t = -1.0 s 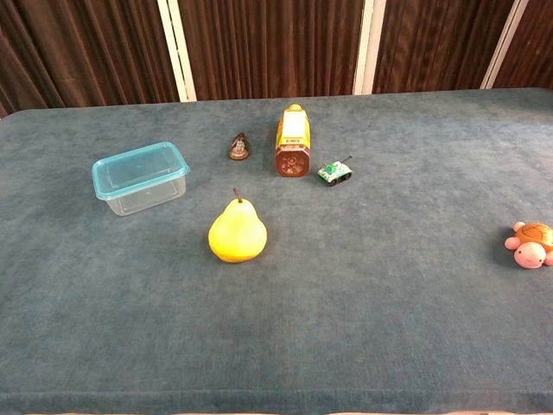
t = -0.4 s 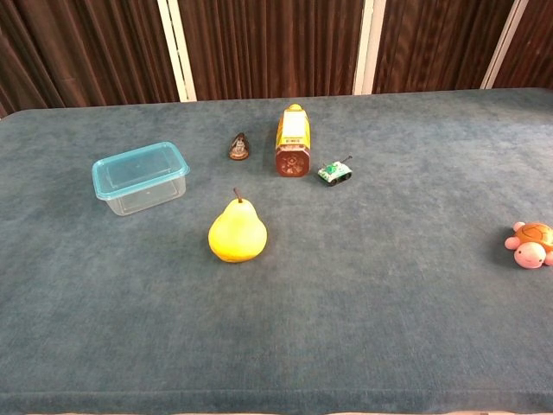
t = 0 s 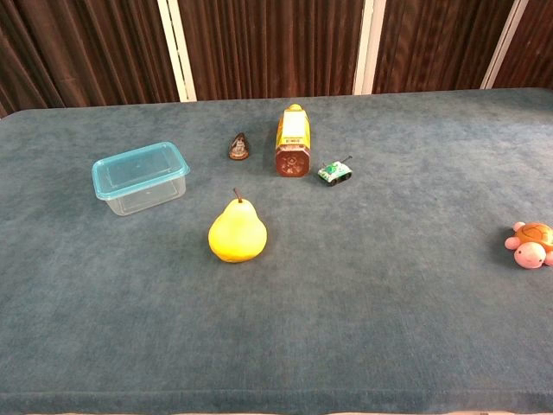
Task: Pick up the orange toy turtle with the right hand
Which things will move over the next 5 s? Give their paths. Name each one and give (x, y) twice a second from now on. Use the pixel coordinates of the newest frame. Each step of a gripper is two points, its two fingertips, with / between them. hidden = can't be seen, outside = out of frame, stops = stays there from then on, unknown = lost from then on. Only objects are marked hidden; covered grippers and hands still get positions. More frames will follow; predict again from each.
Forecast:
orange toy turtle: (532, 244) (532, 244) (532, 244) (524, 240) (531, 231) (537, 232) (516, 244) (516, 244) (517, 239) (521, 229) (529, 227)
right gripper: outside outside (550, 210)/(551, 254) (527, 219)/(538, 246) (534, 216)/(544, 232) (536, 217)/(551, 230) outside (518, 213)/(538, 264) (519, 218)/(536, 249) (523, 213)/(542, 238) (527, 211)/(545, 228)

